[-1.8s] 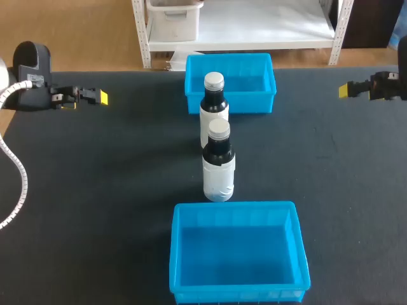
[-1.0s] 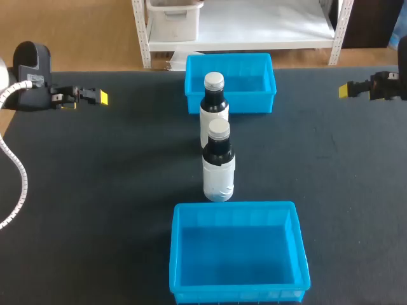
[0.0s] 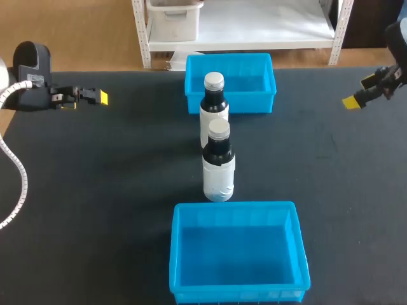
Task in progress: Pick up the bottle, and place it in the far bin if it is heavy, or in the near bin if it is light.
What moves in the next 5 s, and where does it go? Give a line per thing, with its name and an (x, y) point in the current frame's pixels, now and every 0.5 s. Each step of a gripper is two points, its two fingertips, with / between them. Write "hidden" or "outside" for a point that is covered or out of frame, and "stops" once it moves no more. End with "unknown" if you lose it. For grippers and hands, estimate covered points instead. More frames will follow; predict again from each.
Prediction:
dark bottle with white label and cap: (219, 161) (219, 161) (219, 161) (219, 161) (219, 161) (219, 161) (219, 161) (219, 161) (219, 160) (248, 143) (278, 130)
robot's right gripper: (346, 105)/(363, 87) (322, 113)/(328, 84) (295, 144)/(298, 111) (265, 152)/(261, 120) (238, 161)/(235, 130) (220, 159)/(218, 129) (215, 158)/(213, 129) (213, 153)/(211, 134) (213, 148)/(212, 135) (239, 130)/(240, 117) (276, 116)/(278, 103)

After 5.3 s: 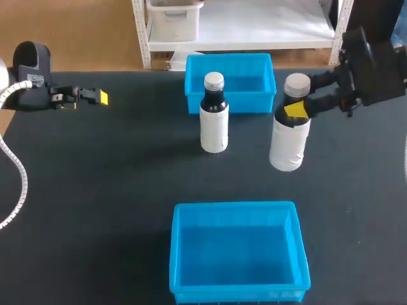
dark bottle with white label and cap: (291, 123) (276, 143) (244, 176) (215, 211) (209, 222) (207, 228) stops
robot's right gripper: (286, 110)/(287, 96) (281, 129)/(273, 112) (245, 165)/(232, 146) (212, 203)/(199, 185) (207, 215)/(194, 198) (205, 221)/(192, 206) (220, 221)/(194, 189) (256, 153)/(248, 124) (264, 114)/(264, 88) (239, 103)/(239, 79) (222, 106)/(220, 84)

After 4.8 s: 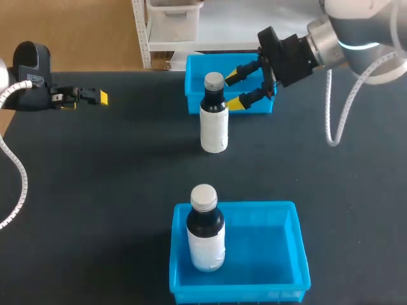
dark bottle with white label and cap: (214, 114) (214, 114) (214, 114) (214, 115) (214, 115) (231, 106) (254, 98) (287, 83) (305, 57) (282, 38) (243, 37)
robot's right gripper: (228, 106)/(227, 84) (215, 106)/(213, 84) (210, 111)/(207, 89) (210, 106)/(208, 92) (209, 103)/(208, 92) (221, 92)/(221, 81) (248, 83)/(249, 73) (285, 69)/(289, 60) (304, 40)/(310, 30) (275, 20)/(279, 8) (235, 24)/(237, 13)

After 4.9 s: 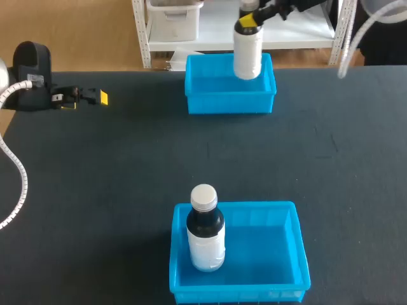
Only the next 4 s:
dark bottle with white label and cap: (248, 36) (224, 44) (217, 52) (211, 60) (211, 62) stops
robot's right gripper: (242, 22)/(244, 11) (218, 30)/(219, 19) (208, 39)/(210, 29) (204, 45)/(207, 35) (204, 49)/(208, 39) (203, 50)/(207, 41) (216, 50)/(227, 32) (264, 41)/(272, 29) (302, 43)/(309, 36)

